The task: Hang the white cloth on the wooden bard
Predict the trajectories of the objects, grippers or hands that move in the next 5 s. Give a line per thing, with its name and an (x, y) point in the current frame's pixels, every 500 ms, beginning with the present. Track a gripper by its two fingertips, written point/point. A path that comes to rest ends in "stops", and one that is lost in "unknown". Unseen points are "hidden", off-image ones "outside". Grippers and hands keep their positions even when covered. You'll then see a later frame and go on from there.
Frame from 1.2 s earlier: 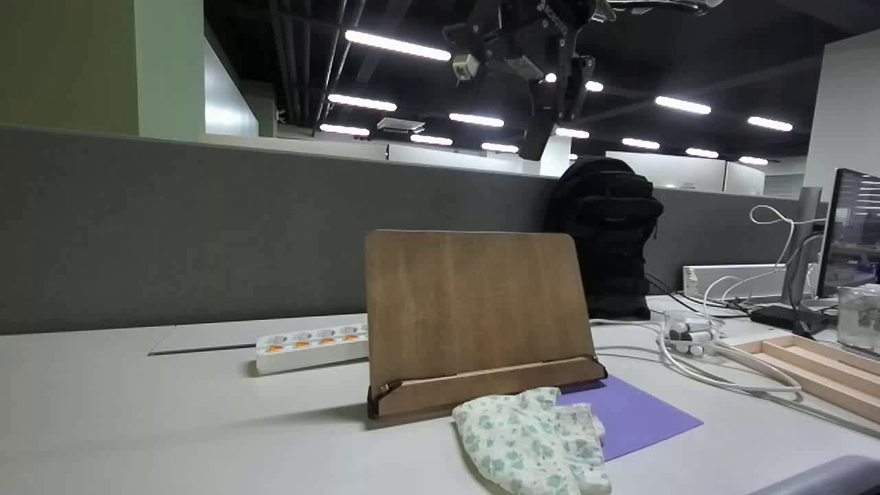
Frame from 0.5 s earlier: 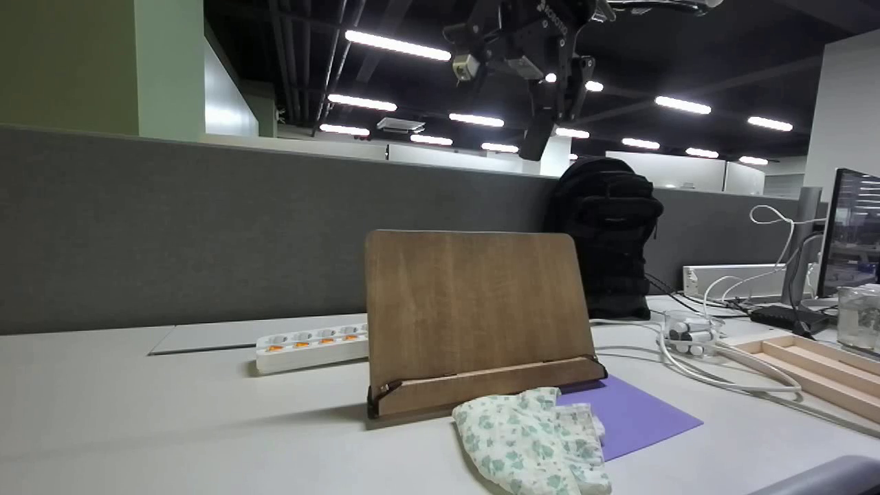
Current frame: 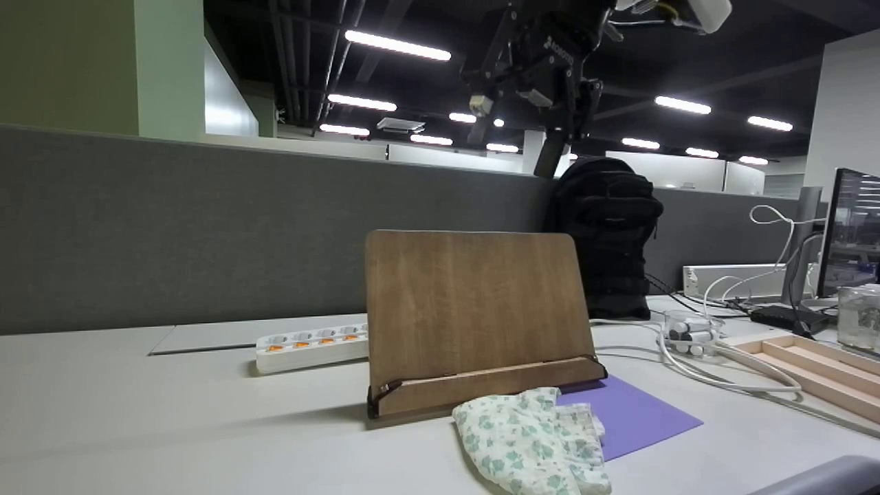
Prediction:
white cloth with green pattern: (533, 444) (533, 444) (533, 444) (533, 444) (533, 444) (533, 444) (533, 444) (533, 445) (532, 442) (517, 414) (489, 372)
gripper: (541, 177)/(482, 150) (561, 253)/(503, 242) (558, 313)/(498, 320) (557, 332)/(496, 341) (567, 382)/(503, 399) (575, 434)/(509, 455) (585, 469)/(522, 493) outside (536, 467)/(535, 467) (488, 352)/(487, 352) (469, 257)/(468, 257)

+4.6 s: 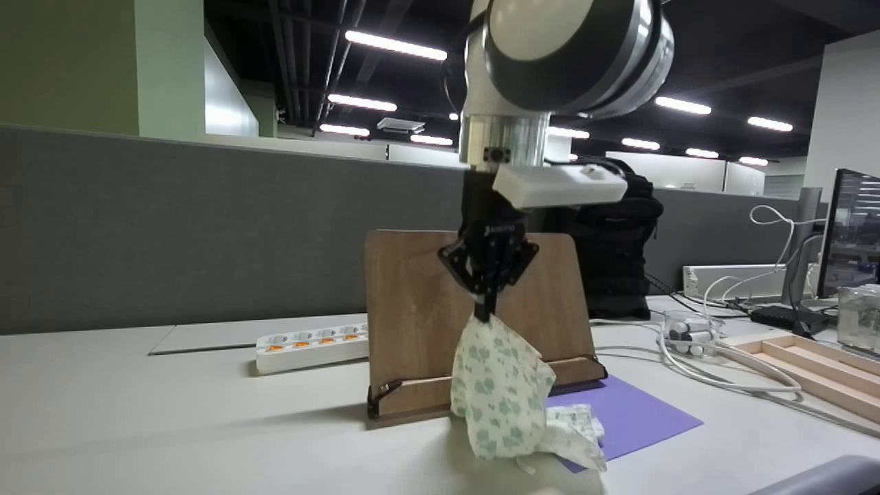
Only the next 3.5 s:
white cloth with green pattern: (512, 403) (485, 365) (483, 340) (506, 278) (503, 261) (500, 245) (499, 254) (500, 278)
gripper: (484, 321)/(483, 321) (469, 257)/(468, 258) (482, 222)/(481, 222) (511, 152)/(510, 152) (510, 126)/(509, 126) (498, 121)/(497, 121) (482, 142)/(481, 143) (472, 153)/(470, 153)

